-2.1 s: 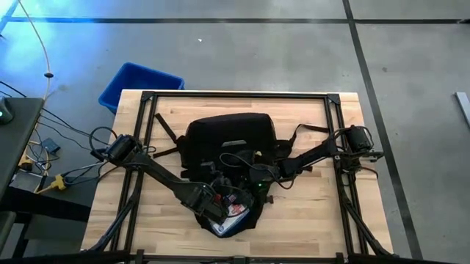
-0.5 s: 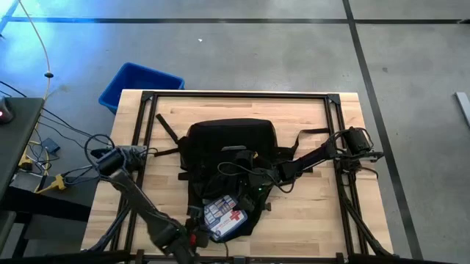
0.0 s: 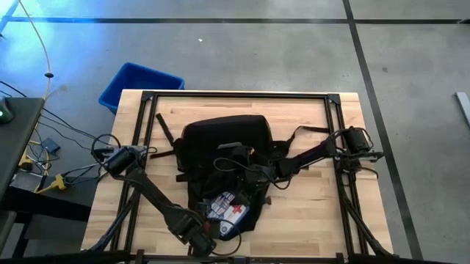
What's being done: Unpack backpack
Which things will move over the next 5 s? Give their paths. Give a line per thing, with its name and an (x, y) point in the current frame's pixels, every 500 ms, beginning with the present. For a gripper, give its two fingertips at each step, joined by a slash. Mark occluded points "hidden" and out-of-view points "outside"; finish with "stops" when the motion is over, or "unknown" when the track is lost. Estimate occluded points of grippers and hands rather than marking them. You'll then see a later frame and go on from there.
black backpack: (225, 170) (225, 169) (225, 169) (225, 169) (223, 164) (225, 165) (230, 168) (231, 168) (220, 169) (208, 169) (195, 170)
blue first aid kit: (227, 213) (228, 208) (228, 208) (228, 208) (229, 202) (263, 195) (268, 183) (255, 193) (260, 180) (270, 160) (280, 139)
clear pouch with teal trim: hidden hidden hidden hidden hidden (221, 165) (229, 169) (228, 169) (218, 170) (208, 172) (197, 173)
robot's left gripper: (214, 222)/(213, 225) (206, 217)/(206, 217) (212, 223)/(212, 223) (215, 219)/(215, 219) (204, 210)/(204, 210) (186, 197)/(186, 197) (188, 195)/(188, 195) (213, 200)/(215, 206) (226, 171)/(231, 185) (210, 154)/(211, 155) (181, 170)/(181, 170)
robot's right gripper: (230, 209)/(234, 200) (239, 203)/(243, 192) (244, 201)/(250, 191) (233, 208)/(237, 199) (236, 208)/(238, 203) (270, 200)/(272, 195) (280, 180)/(282, 175) (259, 199)/(260, 194) (260, 201)/(261, 196) (268, 217)/(267, 210) (283, 157)/(287, 153)

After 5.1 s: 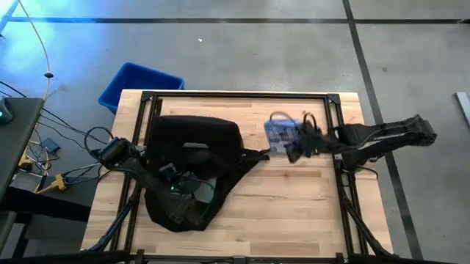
black backpack: (192, 170) (197, 169) (200, 167) (203, 168) (214, 173) (214, 174) (214, 174) (214, 174) (213, 181) stops
blue first aid kit: (282, 135) (263, 120) (259, 113) (264, 112) (265, 122) (265, 121) (265, 120) (275, 117) (266, 111) (247, 113) (248, 115)
robot's left gripper: (181, 175)/(181, 175) (191, 173)/(191, 173) (190, 174)/(190, 174) (200, 178)/(200, 178) (207, 176)/(207, 176) (207, 176)/(207, 176) (206, 177)/(206, 177) (205, 180)/(205, 180) (202, 185)/(202, 185) stops
robot's right gripper: (284, 145)/(289, 142) (262, 127)/(266, 126) (249, 119)/(255, 117) (264, 120)/(276, 110) (273, 125)/(286, 114) (263, 125)/(274, 112) (259, 123)/(272, 114) (276, 121)/(281, 117) (266, 115)/(269, 115) (247, 116)/(255, 116) (256, 109)/(268, 107)

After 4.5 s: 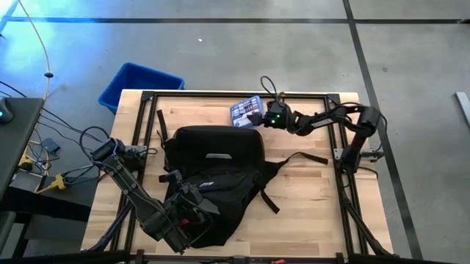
black backpack: (213, 182) (213, 182) (214, 181) (222, 180) (227, 181) (222, 183) (218, 186) (219, 188) (218, 188) (210, 190) (203, 191)
pink plastic wheel: hidden hidden hidden hidden hidden hidden hidden hidden (248, 231) (255, 186) (249, 123)
clear pouch with teal trim: hidden hidden hidden hidden hidden hidden (222, 186) (222, 188) (221, 188) (214, 190) (208, 193)
robot's left gripper: (203, 183)/(203, 183) (202, 184)/(202, 184) (205, 180)/(205, 180) (222, 167)/(222, 167) (220, 181)/(220, 181) (221, 194)/(221, 194) (220, 192)/(220, 192) (217, 182)/(217, 182) (208, 178)/(208, 178) (198, 193)/(198, 193) (200, 191)/(200, 191)
robot's right gripper: (247, 116)/(255, 116) (256, 109)/(268, 107) (263, 145)/(272, 129) (248, 236)/(247, 212) (234, 197)/(238, 181) (240, 186)/(241, 171) (237, 188)/(237, 174) (239, 198)/(238, 189) (261, 255)/(255, 245) (265, 204)/(263, 193) (247, 128)/(249, 120)

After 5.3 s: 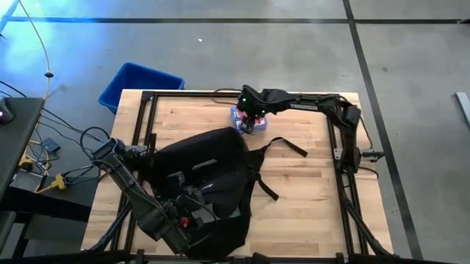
black backpack: (203, 191) (203, 191) (204, 190) (208, 188) (209, 189) (210, 190) (210, 192) (222, 195) (227, 202) (219, 203) (211, 193)
clear pouch with teal trim: (208, 192) (208, 192) (208, 192) (211, 192) (213, 192) hidden hidden hidden (227, 233) (228, 250) (244, 247)
robot's left gripper: (203, 188)/(203, 188) (204, 186)/(204, 186) (204, 188)/(204, 188) (208, 188)/(208, 188) (207, 196)/(207, 196) (209, 200)/(209, 200) (210, 201)/(210, 201) (212, 190)/(212, 190) (213, 182)/(213, 182) (213, 181)/(213, 181) (197, 175)/(197, 175)
robot's right gripper: (243, 121)/(246, 115) (241, 123)/(246, 112) (253, 163)/(252, 146) (240, 252)/(234, 233) (219, 229)/(217, 214) (219, 206)/(219, 195) (220, 204)/(220, 204) (224, 232)/(224, 232) outside outside outside

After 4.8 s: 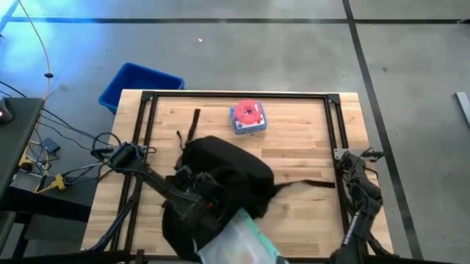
black backpack: (214, 195) (206, 191) (194, 179) (187, 155) (186, 150) (188, 150) (197, 154) (198, 152) (196, 150) (194, 149) (191, 147)
blue first aid kit: (248, 118) (248, 118) (248, 118) (250, 113) (250, 112) (250, 112) (253, 109) stops
pink plastic wheel: (248, 111) (248, 111) (248, 111) (251, 106) (251, 106) (251, 106) (253, 103) stops
clear pouch with teal trim: (239, 251) (251, 242) (295, 263) (285, 259) (281, 254) (267, 205) (268, 205) (271, 211) (272, 215) stops
robot's left gripper: (203, 175)/(203, 175) (190, 178)/(190, 178) (179, 165)/(179, 165) (167, 140)/(167, 140) (161, 136)/(164, 137) (170, 144)/(179, 150) (199, 165)/(205, 174) (176, 153)/(184, 160) (173, 165)/(182, 175) (227, 169)/(233, 182) (218, 140)/(226, 147)
robot's right gripper: outside outside outside (284, 255)/(284, 255) (279, 249)/(279, 249) (268, 198)/(268, 198) (262, 218)/(262, 218) (269, 234)/(269, 234) (273, 236)/(271, 226) (270, 232)/(270, 222) (269, 233)/(270, 223)

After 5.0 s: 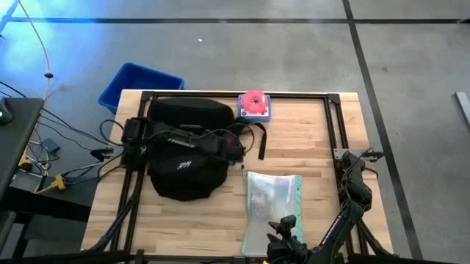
clear pouch with teal trim: (272, 215) (272, 215) (273, 215) (276, 199) (271, 194) (270, 194) (268, 189) (267, 186) (271, 191) (271, 191) (275, 188)
robot's left gripper: (218, 140)/(226, 147) (211, 133)/(220, 141) (250, 170)/(254, 183) (238, 170)/(243, 179) (230, 200)/(228, 213) (228, 188)/(225, 197) (229, 188)/(229, 188) (244, 207)/(244, 207) (245, 222)/(241, 231) (241, 219)/(236, 225) (249, 216)/(249, 216)
robot's right gripper: (269, 233)/(270, 223) (272, 241)/(273, 230) outside (293, 222)/(296, 213) (301, 224)/(305, 213) (272, 254)/(272, 242) (277, 231)/(278, 222) (290, 207)/(291, 206) (287, 213)/(290, 202) (275, 217)/(279, 206) (263, 229)/(267, 217)

